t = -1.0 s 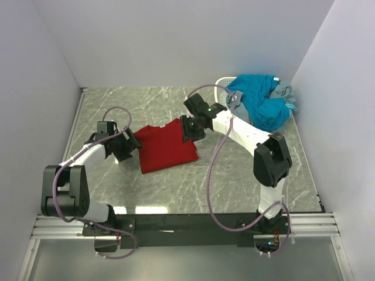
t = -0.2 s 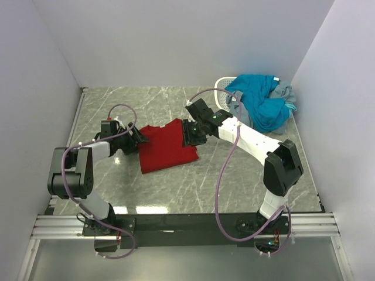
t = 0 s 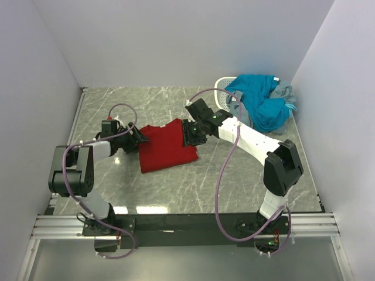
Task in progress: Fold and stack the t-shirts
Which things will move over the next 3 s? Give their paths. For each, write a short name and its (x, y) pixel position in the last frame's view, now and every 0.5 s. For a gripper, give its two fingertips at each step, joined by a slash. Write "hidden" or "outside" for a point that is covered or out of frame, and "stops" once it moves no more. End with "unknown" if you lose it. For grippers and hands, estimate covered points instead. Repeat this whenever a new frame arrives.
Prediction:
folded red t-shirt: (166, 146) (161, 143) (143, 132) (126, 118) (112, 109) stops
robot's left gripper: (140, 147)/(148, 140) (141, 143)/(141, 143) (124, 124)/(124, 124) (108, 111)/(108, 111) (93, 101)/(93, 101) (87, 107)/(100, 97) (104, 93)/(122, 84)
robot's right gripper: (183, 146)/(190, 145) (185, 147)/(192, 145) (198, 142)/(205, 140) (199, 123)/(207, 122) (198, 123)/(205, 122) (202, 122)/(211, 121) (217, 127)/(227, 127)

